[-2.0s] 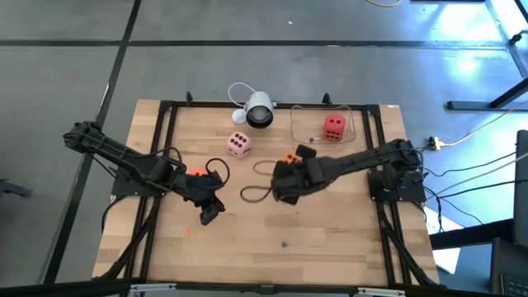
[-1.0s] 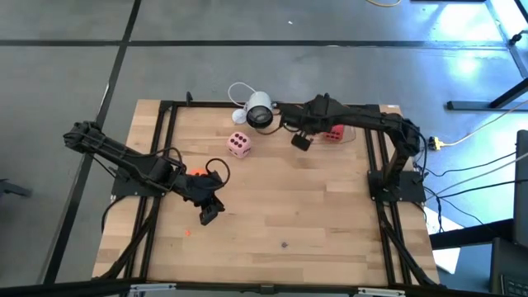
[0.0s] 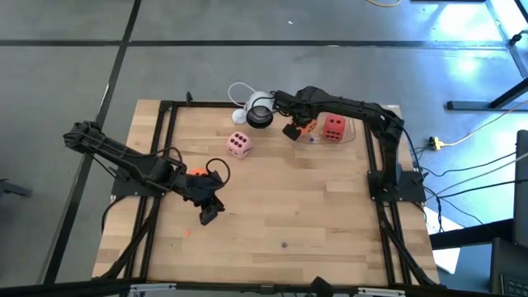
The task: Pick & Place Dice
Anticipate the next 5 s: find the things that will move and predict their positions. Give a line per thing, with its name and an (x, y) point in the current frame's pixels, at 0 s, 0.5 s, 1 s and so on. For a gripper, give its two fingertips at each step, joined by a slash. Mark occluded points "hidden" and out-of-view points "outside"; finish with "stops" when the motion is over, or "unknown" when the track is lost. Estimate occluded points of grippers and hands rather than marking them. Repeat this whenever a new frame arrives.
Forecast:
robot's left gripper: (222, 208)/(223, 210) (222, 208)/(223, 210) (222, 208)/(223, 210) (222, 208)/(223, 210) (222, 207)/(223, 210) (212, 190)/(213, 192) (202, 175)/(204, 177) stops
robot's right gripper: (303, 120)/(303, 120) (302, 119)/(302, 119) (301, 122)/(301, 121) (298, 131)/(306, 121) (295, 131)/(303, 121) (279, 150)/(282, 138) (257, 161)/(252, 149) (243, 158)/(239, 148) (246, 149)/(242, 139) (247, 147)/(246, 144) (250, 147)/(250, 147)

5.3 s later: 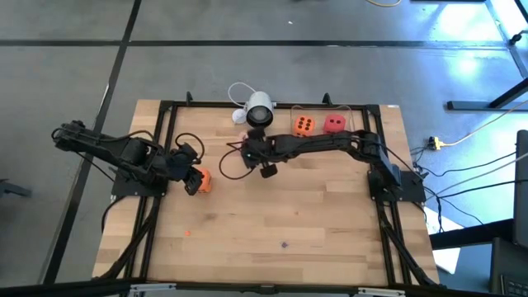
robot's right gripper: (256, 151)/(256, 151) (258, 154)/(258, 154) (257, 138)/(257, 138) (262, 149)/(261, 136) (269, 152)/(266, 137) (266, 154)/(263, 139) (266, 153)/(265, 143) (265, 153)/(265, 145) (266, 155)/(266, 149) (269, 155)/(270, 150) (290, 140)/(291, 138)

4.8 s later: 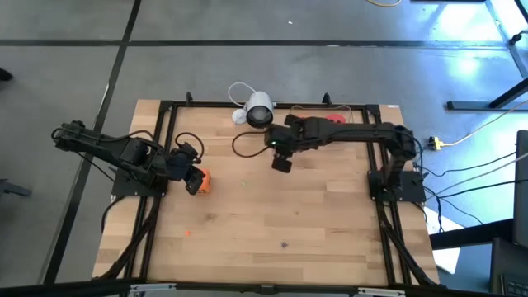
robot's right gripper: (279, 147)/(280, 144) (306, 128)/(306, 128) (319, 118)/(319, 118) (320, 118)/(320, 118) (320, 118)/(320, 118) (314, 127)/(314, 127) (294, 157)/(297, 149) (284, 197)/(288, 183) (285, 239)/(289, 224) (281, 256)/(286, 243) (282, 255)/(286, 245)

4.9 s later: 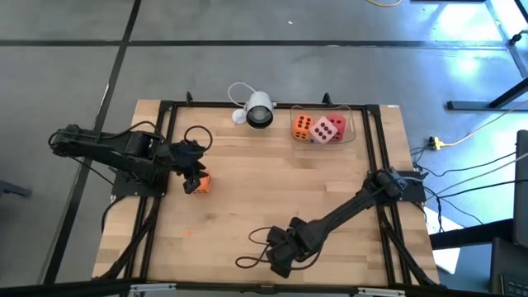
robot's right gripper: (281, 254)/(286, 244) (281, 251)/(285, 242) (282, 251)/(286, 241) (282, 250)/(286, 242) (284, 248)/(286, 245) (284, 239)/(285, 237) (289, 201)/(290, 198) (318, 147)/(320, 145) (339, 130)/(341, 128) (341, 130)/(344, 129) (344, 132)/(346, 132)

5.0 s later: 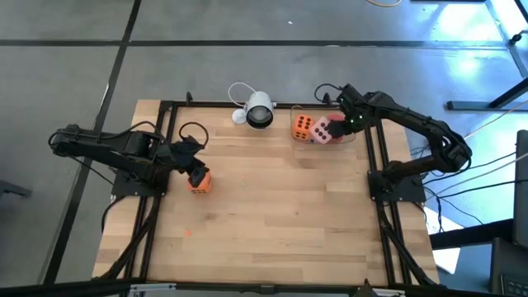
robot's right gripper: (344, 132)/(346, 132) (342, 134)/(344, 133) (341, 134)/(345, 133) (338, 138)/(349, 133) (340, 141)/(350, 136) (332, 138)/(341, 135) (341, 138)/(348, 135) stops

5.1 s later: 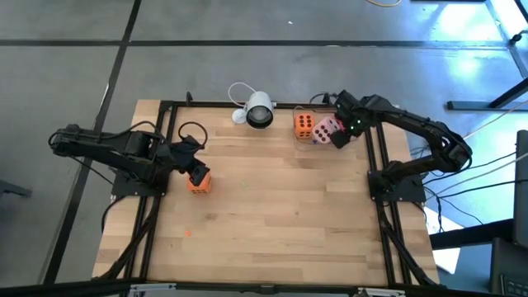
robot's left gripper: (205, 165)/(209, 169) (205, 165)/(209, 169) (205, 165)/(209, 169) (208, 173)/(211, 178) (214, 165)/(216, 172) (236, 171)/(237, 178) (242, 183)/(243, 189) (247, 179)/(247, 186) (243, 180)/(245, 189) stops
robot's right gripper: (342, 139)/(351, 133) (343, 145)/(351, 139) (341, 134)/(350, 129) (341, 119)/(350, 114) (338, 123)/(348, 117) (342, 125)/(351, 120) stops

